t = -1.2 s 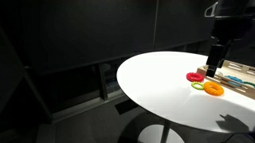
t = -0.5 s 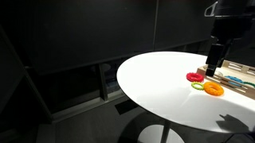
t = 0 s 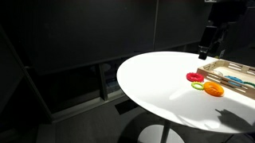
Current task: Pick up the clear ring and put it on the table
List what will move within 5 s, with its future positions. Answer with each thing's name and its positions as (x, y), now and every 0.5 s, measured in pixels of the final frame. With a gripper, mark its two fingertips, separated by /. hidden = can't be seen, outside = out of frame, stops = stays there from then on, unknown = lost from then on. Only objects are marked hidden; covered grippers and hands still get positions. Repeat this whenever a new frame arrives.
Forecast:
gripper: (212, 54)/(202, 59) (213, 42)/(201, 44) (222, 37)/(207, 37) (230, 40)/(214, 39) (230, 49)/(213, 49) (234, 57)/(217, 57) (234, 57)/(217, 57) (237, 60)/(219, 60) (234, 65)/(217, 64) (230, 69)/(214, 68) (230, 72)/(214, 71)

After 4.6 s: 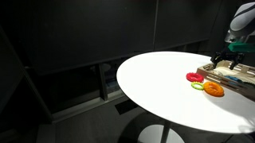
clear ring: (216, 75) (216, 75) (216, 75) (216, 74) (216, 70) (213, 65) (209, 66) (208, 73) (209, 81) stops
gripper: (230, 70)/(214, 69) (230, 73)/(214, 72) (230, 75)/(214, 74) (224, 76)/(218, 75) (222, 71)/(218, 71) (220, 66)/(216, 66) (216, 66)/(212, 66) (215, 74)/(210, 74) (218, 79)/(210, 79) (223, 76)/(207, 76) (228, 68)/(213, 68)

